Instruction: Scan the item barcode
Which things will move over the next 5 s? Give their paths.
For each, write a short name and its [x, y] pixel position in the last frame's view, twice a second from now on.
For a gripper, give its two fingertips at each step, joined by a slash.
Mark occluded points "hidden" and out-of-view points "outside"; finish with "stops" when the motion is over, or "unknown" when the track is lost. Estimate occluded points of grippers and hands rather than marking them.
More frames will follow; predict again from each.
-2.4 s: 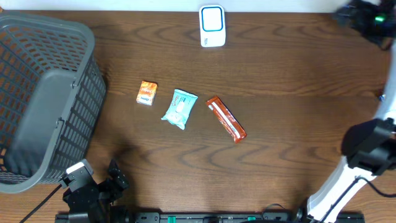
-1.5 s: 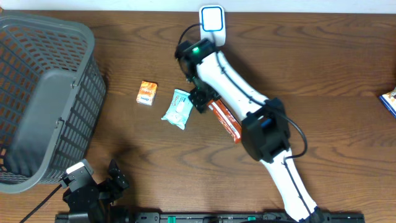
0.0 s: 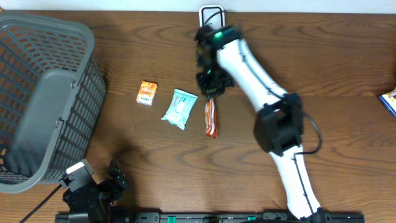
red candy bar: [211, 114] [230, 95] [231, 76] [235, 62] [245, 72] [255, 82] [242, 92] [229, 101] [217, 111] stops
robot's right gripper: [209, 98]/[209, 98] [240, 84]/[240, 84] [241, 50]/[241, 50] [250, 44]/[250, 44] [303, 26]/[303, 26] [269, 61]/[269, 61] [216, 69]/[216, 69] [227, 98]/[227, 98] [222, 104]/[236, 106] [230, 83]/[250, 83] [222, 80]/[245, 87]

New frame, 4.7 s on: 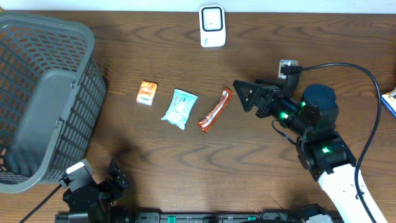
red candy bar: [215, 110] [215, 110] [215, 110] [215, 110] [215, 109] [214, 108] [214, 106] [229, 94] [254, 74] [279, 55] [267, 50]
robot's right gripper: [236, 82]/[255, 82] [220, 64]/[244, 74] [210, 86]/[227, 92] [210, 99]/[224, 104] [217, 100]/[229, 104] [221, 103]/[229, 105] [225, 104]/[225, 104] [215, 65]/[215, 65] [243, 46]/[243, 46] [284, 34]/[284, 34] [281, 36]/[281, 36]

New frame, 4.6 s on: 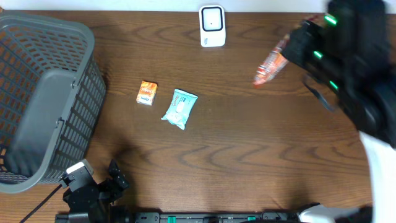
red candy bar: [284, 51] [263, 50] [244, 40] [228, 16] [218, 7] [215, 20] [242, 13] [304, 29] [381, 82] [376, 81] [376, 81]
robot's right gripper: [298, 35]/[298, 35] [262, 35]/[262, 35] [250, 34]/[250, 34] outside [227, 0]/[227, 0] [221, 10]/[221, 10] outside [306, 11]/[306, 11] outside [385, 29]/outside [261, 35]/[285, 47]

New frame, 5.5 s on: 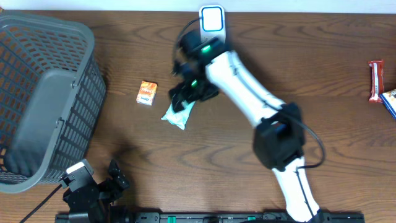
light teal wipes packet: [179, 108] [179, 108] [181, 108] [188, 106] [189, 114] [192, 99] [189, 123] [187, 117] [201, 112] [224, 101] [242, 90]
robot's right gripper: [175, 110]/[199, 100] [166, 126]/[186, 105] [167, 123]/[181, 105] [178, 116]/[181, 112] [182, 122]/[182, 122] [192, 93]/[192, 93] [196, 119]/[196, 119] [195, 113]/[195, 113] [210, 108]/[210, 108] [229, 101]/[229, 101] [241, 96]/[241, 96]

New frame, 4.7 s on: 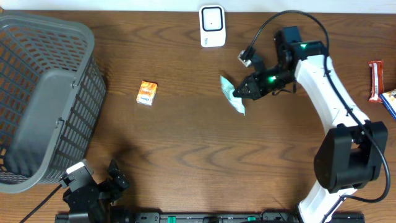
light teal wipes packet: [233, 95] [249, 87] [239, 47] [222, 65] [216, 72] [216, 72] [215, 73] [223, 77] [226, 82] [228, 88] [230, 94]
robot's right gripper: [235, 94]/[235, 94] [246, 82]/[246, 82] [236, 38]/[236, 38] [222, 14]/[222, 14] [216, 43]/[229, 41] [226, 56]/[241, 63] [223, 65]/[227, 68] [233, 68]/[233, 68] [248, 53]/[259, 55] [225, 58]/[225, 58] [233, 82]/[233, 82]

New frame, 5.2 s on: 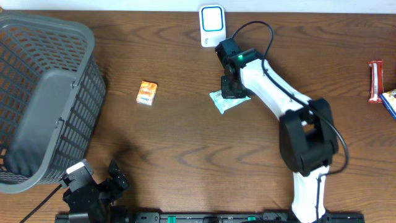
light teal wipes packet: [230, 98] [230, 98] [230, 98] hidden hidden [230, 97] [230, 97] [227, 96] [226, 96] [241, 105] [260, 100]
robot's right gripper: [237, 93]/[237, 93] [230, 82]/[230, 82] [233, 95]/[233, 95] [211, 119]/[211, 119] [214, 106]/[231, 102] [225, 89]/[250, 94] [231, 90]/[251, 104] [237, 88]/[248, 102] [235, 97]/[235, 97] [257, 91]/[257, 91] [266, 87]/[266, 87]

